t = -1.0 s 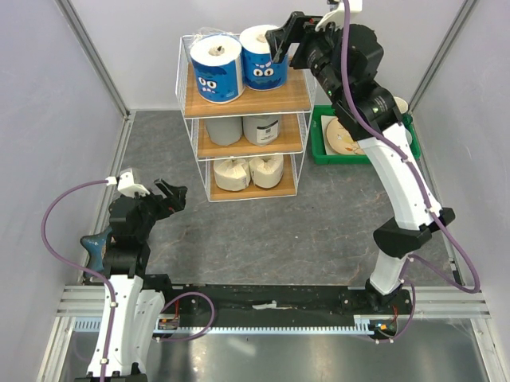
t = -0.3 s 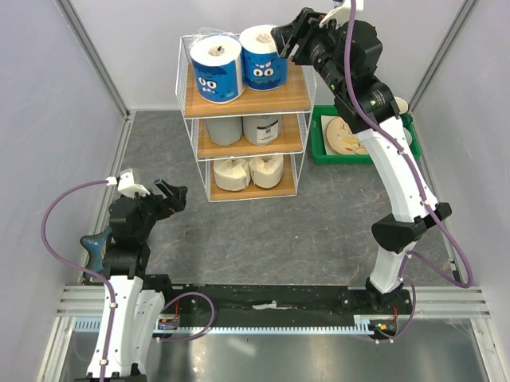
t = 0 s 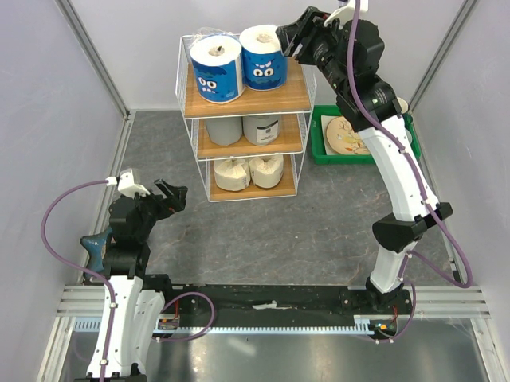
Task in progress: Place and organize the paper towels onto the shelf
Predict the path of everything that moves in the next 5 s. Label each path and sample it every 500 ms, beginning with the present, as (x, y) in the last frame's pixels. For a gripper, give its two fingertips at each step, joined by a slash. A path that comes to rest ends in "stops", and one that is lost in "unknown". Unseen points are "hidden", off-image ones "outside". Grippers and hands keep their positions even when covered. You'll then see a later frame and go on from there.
robot's left gripper: (162, 195)/(184, 187) (161, 195)/(184, 187) (160, 195)/(183, 187) (160, 195)/(183, 187) (160, 195)/(183, 187) (161, 195)/(183, 187) (161, 195)/(183, 187) (160, 195)/(183, 187) (157, 193)/(179, 186) (129, 156)/(152, 146) (121, 97)/(146, 87)
robot's right gripper: (279, 30)/(298, 33) (278, 36)/(296, 39) (285, 36)/(291, 37) (288, 35)/(290, 36) (290, 35)/(292, 35) (290, 36)/(293, 37) (286, 37)/(308, 40) (285, 32)/(307, 34) (302, 49)/(325, 46) (339, 90)/(365, 87) (334, 122)/(359, 120)

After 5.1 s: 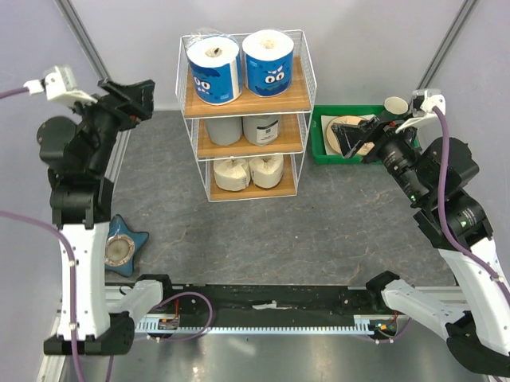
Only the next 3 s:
robot's left gripper: (125, 90)/(151, 81) (143, 70)/(174, 64) (155, 68)/(187, 62) (157, 68)/(190, 64) (159, 69)/(192, 65) (110, 86)/(147, 76) (116, 182)/(146, 172)
robot's right gripper: (336, 123)/(361, 121) (338, 128)/(364, 125) (339, 129)/(365, 127) (339, 132)/(366, 130) (340, 132)/(368, 130) (340, 136)/(369, 134) (353, 157)/(384, 159)

